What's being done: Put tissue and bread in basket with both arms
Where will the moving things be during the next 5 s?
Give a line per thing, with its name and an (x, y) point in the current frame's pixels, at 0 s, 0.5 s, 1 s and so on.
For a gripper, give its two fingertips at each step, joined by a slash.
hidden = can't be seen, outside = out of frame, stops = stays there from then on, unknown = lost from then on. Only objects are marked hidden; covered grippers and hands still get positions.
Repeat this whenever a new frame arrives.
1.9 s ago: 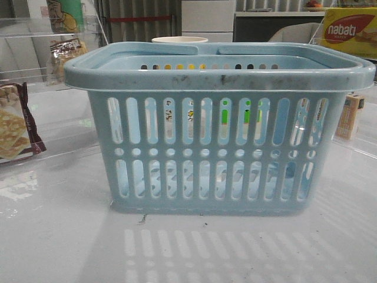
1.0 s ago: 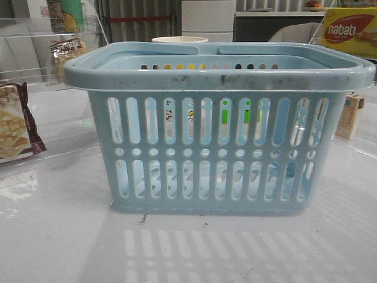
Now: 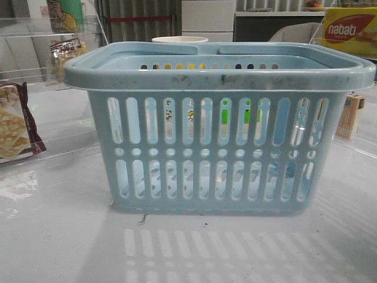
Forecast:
small black and white tissue pack: hidden hidden hidden hidden hidden hidden (258, 13) (261, 102) (259, 162) (257, 165) (257, 165)
right gripper: outside outside outside outside outside outside (237, 22)/(254, 21) (222, 24)/(255, 21) outside outside outside

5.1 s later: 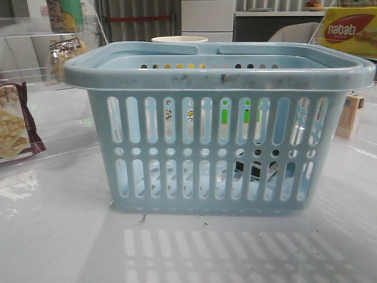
bread in clear wrapper: (68, 61) (68, 61) (68, 61) (68, 61) (67, 55) hidden hidden (200, 42) (191, 92) (182, 143) (180, 154)
left gripper: outside (0, 7)/(21, 11) (12, 22)/(60, 28) (39, 62)/(77, 56) (64, 57)/(72, 54) outside outside (191, 24)/(200, 18) outside outside outside

